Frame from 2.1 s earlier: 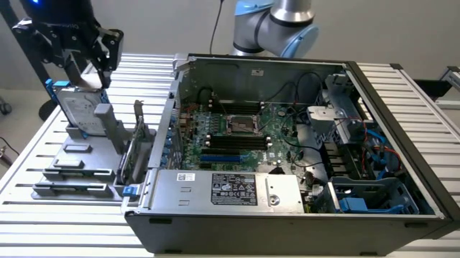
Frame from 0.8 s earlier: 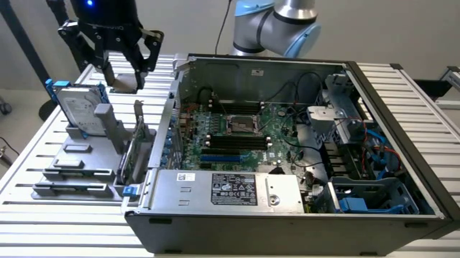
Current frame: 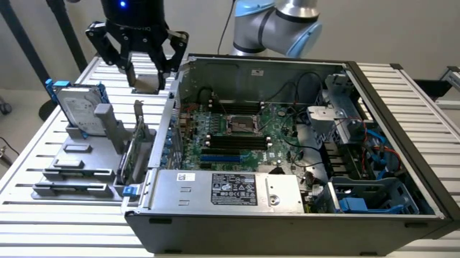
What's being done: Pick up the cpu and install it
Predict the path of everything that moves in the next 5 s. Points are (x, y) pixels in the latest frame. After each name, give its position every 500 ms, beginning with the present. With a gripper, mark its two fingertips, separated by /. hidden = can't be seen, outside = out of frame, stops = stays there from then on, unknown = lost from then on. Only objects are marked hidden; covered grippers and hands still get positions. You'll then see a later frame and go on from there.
square silver CPU chip: (147, 85) (160, 84) (174, 84) (187, 83) (201, 83) (211, 83) (222, 83) (232, 83) (238, 84) (241, 85) (245, 86)
gripper: (162, 87)/(136, 84) (174, 87)/(149, 84) (187, 86)/(162, 84) (200, 86)/(176, 83) (212, 86)/(189, 83) (223, 86)/(201, 83) (233, 86)/(211, 84) (242, 86)/(221, 84) (251, 86)/(231, 84) (259, 87)/(239, 85) (259, 88)/(240, 86)

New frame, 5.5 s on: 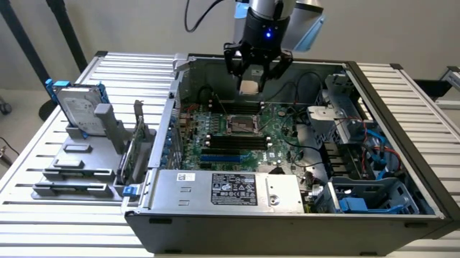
square silver CPU chip: (249, 87) (249, 89) (248, 92) (247, 94) stops
gripper: (258, 91)/(239, 89) (256, 94)/(238, 92) (255, 97)/(237, 95) stops

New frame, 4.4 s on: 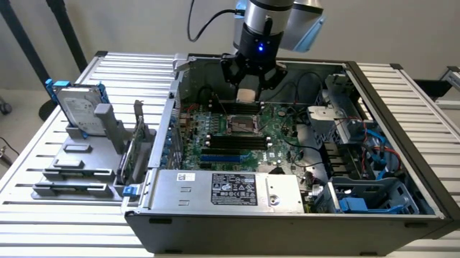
gripper: (255, 100)/(237, 97) (255, 100)/(237, 96) (256, 101)/(238, 96) (256, 101)/(239, 95) (257, 101)/(240, 95) (257, 102)/(241, 94) (258, 102)/(242, 94) (258, 103)/(244, 94) (258, 103)/(245, 93) stops

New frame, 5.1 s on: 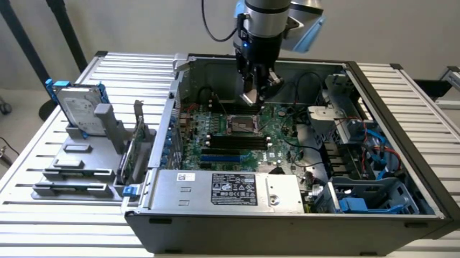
square silver CPU chip: (250, 97) (250, 98) (250, 99) (250, 99) (250, 99) (250, 100) (250, 100) (249, 101) (248, 103) (243, 107) (240, 110)
gripper: (258, 105)/(248, 94) (258, 106)/(249, 94) (258, 107)/(250, 95) (256, 107)/(250, 95) (255, 108)/(250, 96) (254, 109)/(250, 96) (253, 109)/(249, 96) (252, 111)/(249, 98) (249, 113)/(248, 100) (243, 116)/(242, 103) (238, 118)/(237, 106)

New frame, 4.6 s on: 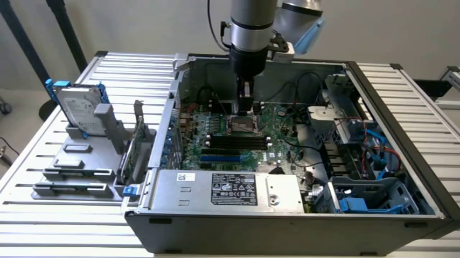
square silver CPU chip: (242, 108) (240, 110) (239, 112) (239, 114) (241, 116) (242, 119) (242, 120) stops
gripper: (242, 116)/(241, 104) (238, 119)/(237, 106) (239, 121)/(238, 108) (239, 123)/(239, 111) (240, 126)/(239, 113) (241, 127)/(240, 114) (241, 129)/(241, 116) stops

